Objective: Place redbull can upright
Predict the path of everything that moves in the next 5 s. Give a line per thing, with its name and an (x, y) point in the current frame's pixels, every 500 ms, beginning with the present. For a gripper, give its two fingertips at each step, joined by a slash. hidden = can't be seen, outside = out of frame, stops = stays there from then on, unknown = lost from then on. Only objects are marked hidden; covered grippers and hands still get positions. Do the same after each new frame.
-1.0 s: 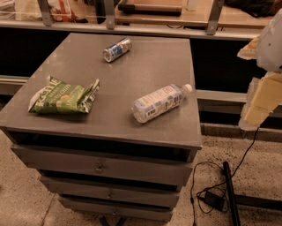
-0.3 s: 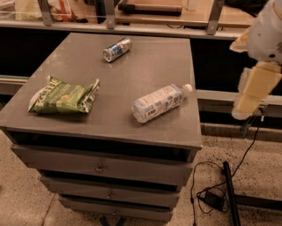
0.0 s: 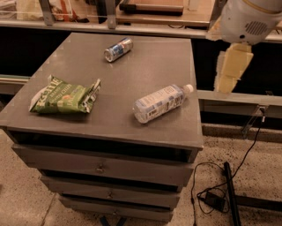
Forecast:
robot gripper with yellow fingers: (222, 95)/(207, 37) (192, 72)/(176, 25) (185, 62)/(167, 17) (189, 61)/(169, 9) (194, 59)/(170, 2) (187, 62)/(163, 7) (180, 64)/(155, 11) (167, 64)/(148, 9) (155, 63)/(140, 7) (142, 56)/(127, 4) (143, 49)/(130, 0)

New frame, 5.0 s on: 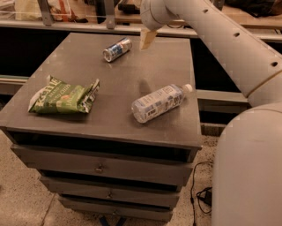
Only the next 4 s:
robot gripper with yellow fingers: (143, 49)/(130, 0) (145, 53)/(130, 1) (146, 56)/(130, 4) (142, 57)/(124, 7) (140, 56)/(120, 8) (140, 54)/(116, 7) (141, 48)/(116, 0) (145, 45)/(117, 0) (148, 52)/(112, 2)

